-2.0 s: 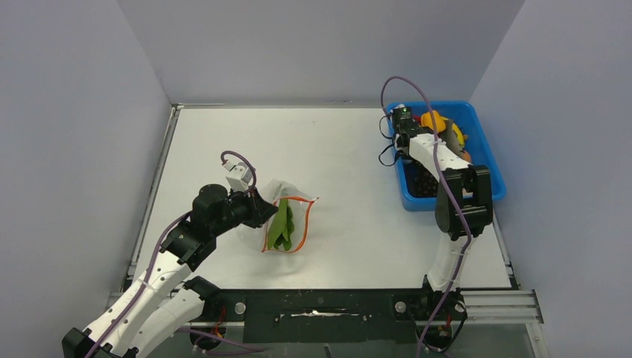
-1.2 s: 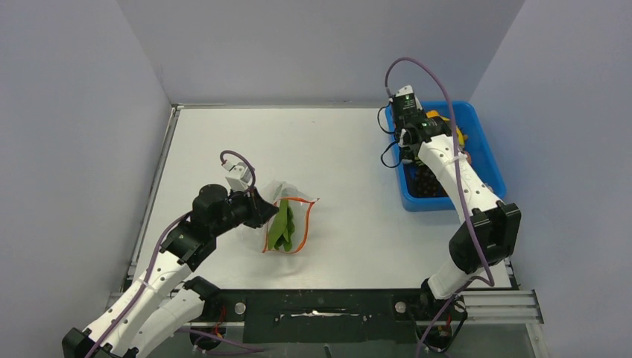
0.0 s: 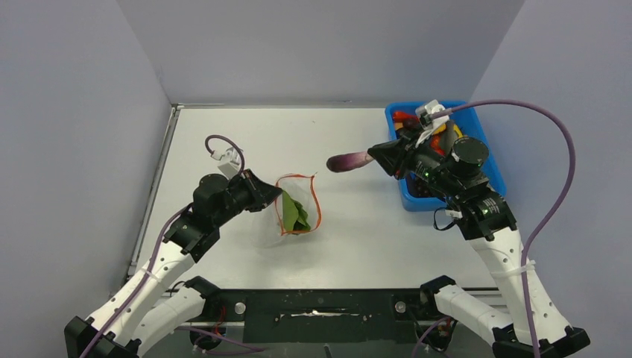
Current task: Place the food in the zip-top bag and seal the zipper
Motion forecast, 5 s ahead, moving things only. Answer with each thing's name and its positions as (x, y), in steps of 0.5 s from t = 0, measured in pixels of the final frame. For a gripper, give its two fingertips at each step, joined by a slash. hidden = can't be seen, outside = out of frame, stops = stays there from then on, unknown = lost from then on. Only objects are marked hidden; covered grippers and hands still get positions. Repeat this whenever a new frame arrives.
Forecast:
green leafy vegetable: (294, 214) (299, 210) (302, 211) (301, 213) (305, 211) (307, 209) (305, 208) (304, 208) (302, 210) stops
purple eggplant: (350, 161) (329, 184) (310, 193) (290, 204) (288, 208) (286, 212) (281, 212) (277, 213) stops
robot's left gripper: (281, 189)/(281, 189) (283, 181)/(283, 181) (288, 181)/(288, 181) (289, 180)/(289, 180) (290, 180)/(290, 180) (291, 179)/(291, 179) (292, 179)/(292, 179) (292, 181)/(292, 181) (292, 183)/(292, 183) (292, 188)/(292, 188) (292, 190)/(292, 190)
robot's right gripper: (370, 148)/(372, 147) (353, 170)/(353, 169) (330, 175)/(330, 174) (306, 185)/(307, 184) (303, 190)/(304, 189) (301, 195)/(301, 195) (301, 199)/(304, 197) (304, 190)/(313, 181) (334, 156)/(348, 148) (400, 129)/(415, 128) (439, 139)/(454, 138)

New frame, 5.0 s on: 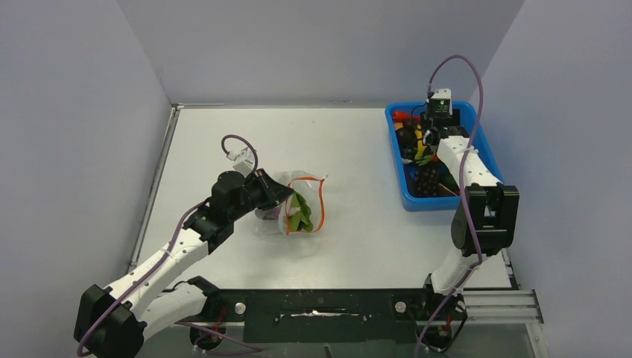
grey toy fish: hidden hidden hidden hidden hidden hidden hidden (435, 124) (409, 114) (363, 151) (336, 198)
robot's right gripper: (439, 139)/(453, 138) (450, 145)/(465, 144) (440, 159)/(464, 157) (443, 163)/(466, 160) (451, 163)/(464, 161) (450, 165)/(460, 163) (447, 158)/(457, 157) (445, 154)/(457, 154) (411, 137)/(422, 136) (368, 172)/(376, 169) (347, 222)/(351, 219)

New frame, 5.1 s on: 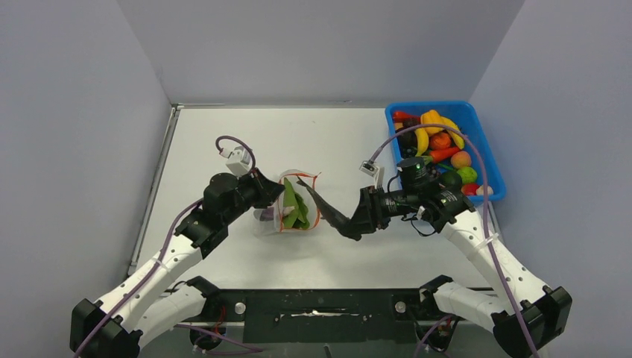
green leafy vegetable: (294, 208) (298, 211) (305, 216) (306, 221) (304, 224) (302, 225) (302, 225) (296, 218) (299, 213) (301, 212) (299, 219)
purple eggplant: (273, 213) (274, 217) (278, 226) (277, 231) (273, 232) (271, 232) (271, 232) (283, 231) (282, 229) (279, 226) (274, 226)
grey toy fish: (330, 212) (327, 217) (321, 207) (314, 206) (308, 213) (305, 220) (303, 219) (298, 209) (292, 212) (285, 216) (277, 216)
robot's left gripper: (283, 186)/(283, 186) (287, 190)/(287, 190) (293, 195)/(293, 195) (296, 197)/(296, 197) (295, 200)/(295, 200) (293, 200)/(293, 200) (292, 200)/(292, 200) (287, 194)/(287, 194) (281, 186)/(281, 186) (287, 198)/(287, 198) (288, 202)/(288, 202)
robot's right gripper: (345, 232)/(349, 230) (337, 234)/(342, 234) (328, 216)/(335, 216) (317, 222)/(325, 221) (314, 223)/(322, 221) (319, 210)/(331, 207) (326, 220)/(334, 218) (313, 192)/(313, 192) (318, 192)/(318, 192) (326, 195)/(329, 195) (361, 161)/(377, 160)

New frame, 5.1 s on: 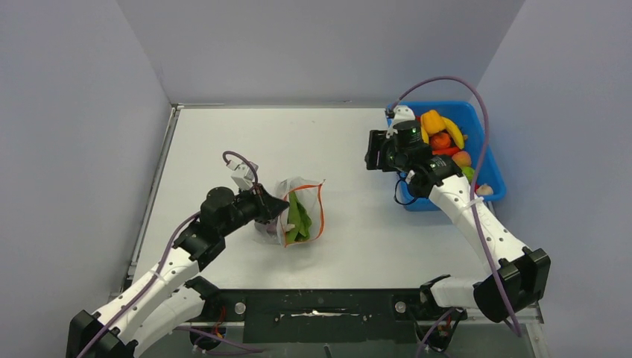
yellow banana: (422, 139) hidden hidden hidden (422, 137) (424, 136) (427, 136) (428, 137) (402, 156) (367, 185) (333, 213)
robot's right gripper: (368, 158)/(385, 157) (409, 152)/(422, 152) (421, 148)/(437, 148) (420, 147)/(436, 148) (421, 145)/(428, 146) (422, 145)/(429, 147) (430, 144)/(438, 147) (435, 146)/(444, 149) (397, 162)/(405, 162) (355, 198)/(361, 196) (345, 226)/(351, 223)

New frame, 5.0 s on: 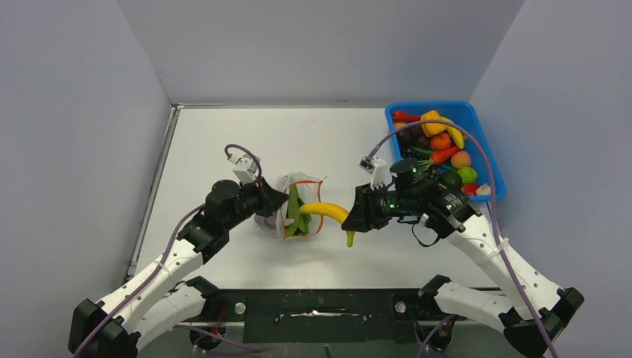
clear zip-top bag with orange zipper: (290, 207) (294, 210) (299, 215) (301, 216) (301, 216) (297, 215) (293, 215) (291, 216) stops
green leafy vegetable: (296, 213) (301, 216) (306, 221) (308, 222) (309, 222) (304, 222) (299, 224) (297, 225) stops
purple eggplant: (273, 220) (277, 224) (281, 229) (283, 232) (283, 233) (279, 231) (275, 231) (273, 231) stops
grey toy fish: (275, 211) (279, 214) (283, 219) (286, 220) (286, 221) (282, 220) (278, 220) (276, 221) stops
yellow banana: (331, 215) (323, 210) (316, 204) (312, 205) (311, 206) (310, 210) (307, 212) stops
robot's left gripper: (288, 195)/(288, 195) (293, 198)/(293, 198) (296, 200)/(296, 200) (298, 201)/(298, 201) (297, 202)/(297, 202) (292, 203)/(292, 203) (286, 205)/(286, 205) stops
robot's right gripper: (344, 226)/(350, 223) (329, 221)/(335, 219) (319, 210)/(326, 210) (314, 212)/(321, 211) (312, 212)/(325, 210) (313, 200)/(327, 196) (371, 159)/(385, 158) (415, 145)/(426, 147) (410, 132)/(427, 140) (399, 130)/(415, 145) (399, 130)/(410, 141)

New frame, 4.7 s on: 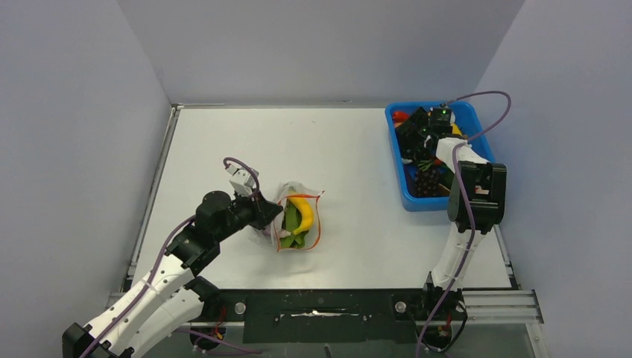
purple eggplant: (270, 230) (270, 230) (270, 230) (269, 231) (269, 232) (272, 232) (275, 234) (273, 238) (275, 246) stops
dark round fruit: (405, 137) (405, 137) (407, 139) (412, 148) (409, 152) (377, 164) (336, 189) (311, 204) (306, 203) (299, 206) (296, 212)
robot's right gripper: (398, 130)/(412, 144) (400, 131)/(410, 142) (406, 133)/(416, 144) (416, 135)/(429, 145) (410, 148)/(426, 154) (372, 165)/(386, 160) (332, 196)/(342, 183) (305, 214)/(314, 198) (305, 209)/(316, 194) (293, 211)/(306, 193) (294, 212)/(309, 193)

